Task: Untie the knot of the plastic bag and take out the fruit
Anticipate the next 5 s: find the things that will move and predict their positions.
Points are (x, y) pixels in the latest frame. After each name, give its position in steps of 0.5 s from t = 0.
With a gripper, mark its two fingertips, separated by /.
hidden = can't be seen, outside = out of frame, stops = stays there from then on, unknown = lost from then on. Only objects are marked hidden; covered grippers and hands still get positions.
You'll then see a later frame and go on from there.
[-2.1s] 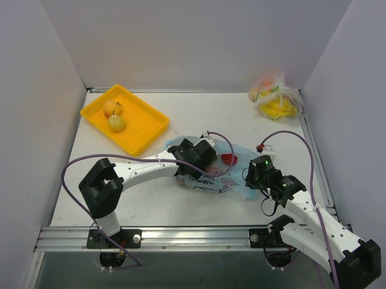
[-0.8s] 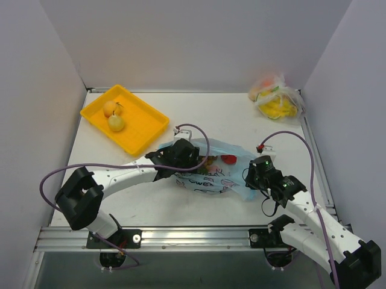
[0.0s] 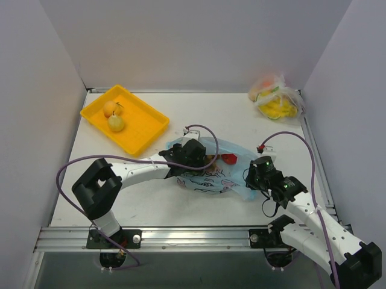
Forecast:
green apple: hidden hidden hidden (213, 146) (155, 100) (137, 120) (132, 132) (144, 130) (148, 127) stops
robot's left gripper: (183, 163)/(200, 166) (186, 165)/(204, 169) (191, 168)/(208, 176) (199, 156)/(216, 166) (148, 109)/(167, 108) (123, 124)/(139, 117) (124, 118)/(141, 111) (178, 151)/(199, 153) (190, 168)/(210, 171) (196, 167)/(211, 167) (205, 165)/(206, 165)

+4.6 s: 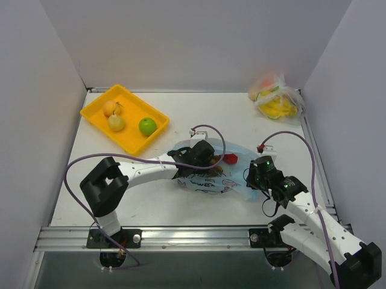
bunch of brown longans: (211, 166) (213, 162) (216, 171) (232, 151) (158, 95) (129, 103) (131, 113) stops
robot's left gripper: (200, 168)/(208, 168) (206, 162)/(207, 162) (203, 175)/(204, 176) (214, 159)/(214, 160) (151, 106)/(152, 106) (127, 110)/(128, 109) (117, 111)/(133, 101) (130, 133)/(150, 132) (152, 153)/(171, 159) (173, 160)/(191, 171) (192, 165)/(211, 177)
robot's right gripper: (248, 179)/(252, 180) (248, 179)/(252, 180) (249, 179)/(253, 179) (249, 179)/(253, 179) (249, 179)/(253, 180) (249, 180)/(253, 180) (243, 176)/(258, 178) (242, 162)/(266, 160) (218, 160)/(237, 144) (206, 156)/(209, 153) (204, 149)/(205, 148)

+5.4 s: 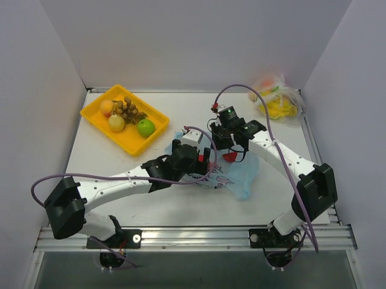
red apple: (230, 156) (232, 157) (232, 156) (231, 156) (226, 157) (218, 161) (211, 165) (211, 164) (211, 163) hidden hidden
red apple: (206, 163) (209, 159) (211, 156) (210, 155) (208, 156) (202, 158) (197, 160) hidden hidden hidden (191, 162)
robot's left gripper: (188, 156)/(208, 162) (193, 158)/(212, 165) (196, 155)/(214, 161) (186, 168)/(203, 174) (186, 174)/(203, 179) (186, 174)/(204, 179) (187, 172)/(204, 177) (190, 160)/(209, 162) (196, 163)/(215, 163) (199, 164)/(218, 164) (202, 163)/(217, 162)
robot's right gripper: (212, 147)/(213, 147) (211, 147)/(212, 147) (211, 146)/(215, 145) (215, 145)/(234, 141) (227, 149)/(229, 149) (218, 149)/(219, 148) (222, 151)/(223, 150) (221, 150)/(222, 150) (217, 150)/(219, 150) (217, 152)/(218, 152) (216, 153)/(218, 153)

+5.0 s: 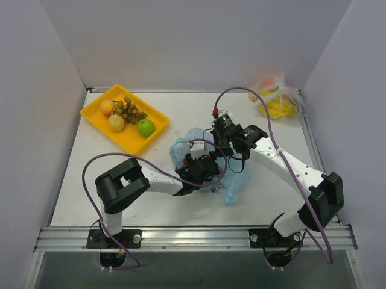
light blue plastic bag: (213, 164) (214, 163) (222, 165) (227, 166) (227, 166) (228, 167) (227, 168) (226, 169) (222, 169) (219, 174) (221, 175)
red apple: hidden (209, 163) (205, 148) (184, 131) (149, 132) (128, 135) stops
red apple: (191, 162) hidden hidden (202, 161) (202, 162) (201, 160) (201, 159) (201, 159) (204, 161) (212, 170) hidden
robot's left gripper: (202, 163)/(217, 162) (202, 165)/(217, 167) (209, 169)/(220, 180) (161, 123)/(177, 124) (127, 135)/(140, 129) (121, 132)/(139, 125) (131, 148)/(151, 150) (135, 153)/(154, 156) (150, 154)/(168, 162) (179, 166)/(195, 178) (200, 169)/(216, 181)
robot's right gripper: (216, 153)/(218, 153) (220, 151)/(222, 151) (232, 146)/(234, 146) (237, 155)/(238, 155) (237, 154)/(239, 154) (228, 156)/(246, 153) (211, 144)/(231, 129) (198, 154)/(210, 138) (198, 138)/(199, 137) (197, 145)/(210, 137) (213, 155)/(235, 145)

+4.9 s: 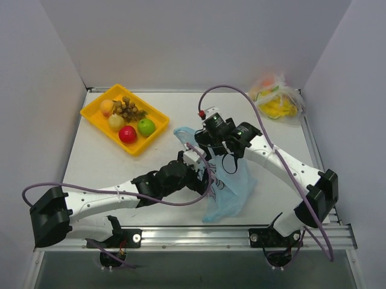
light blue plastic bag: (220, 175) (224, 174) (227, 175) (211, 175) (212, 176) (212, 176) (213, 177) (220, 172) (222, 170) (224, 168) (239, 166)
red apple: hidden (224, 179) hidden (213, 180) (214, 181) (212, 184) (208, 178) (177, 144) (125, 114) (132, 120) (133, 125)
robot's left gripper: (197, 168)/(213, 180) (208, 173)/(223, 186) (214, 177)/(229, 190) (207, 176)/(224, 187) (204, 173)/(221, 179) (209, 175)/(226, 181) (201, 168)/(218, 174) (162, 127)/(182, 129) (123, 121)/(139, 113) (121, 114)/(137, 106) (114, 113)/(133, 105)
robot's right gripper: (208, 154)/(229, 143) (235, 163)/(255, 160) (240, 171)/(242, 171) (225, 169)/(226, 168) (226, 174)/(227, 174) (225, 176)/(226, 176) (228, 174)/(229, 174) (236, 169)/(238, 170) (240, 166)/(242, 167) (242, 163)/(244, 163) (259, 159)/(261, 160)

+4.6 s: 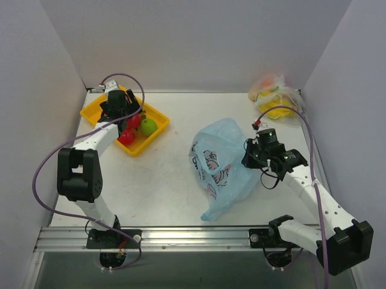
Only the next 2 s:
light blue plastic bag: (225, 167) (244, 165) (255, 164) (262, 164) (262, 164)
red apple: (126, 137) (131, 141) stops
red apple: (133, 121) (132, 127) stops
robot's left gripper: (120, 114)/(137, 106) (111, 114)/(131, 106) (85, 150)/(108, 142) (56, 181)/(80, 172) (60, 187)/(83, 177)
robot's right gripper: (243, 162)/(244, 162) (264, 160)/(267, 161) (269, 156)/(295, 164) (291, 179)/(318, 184) (291, 184)/(318, 189)

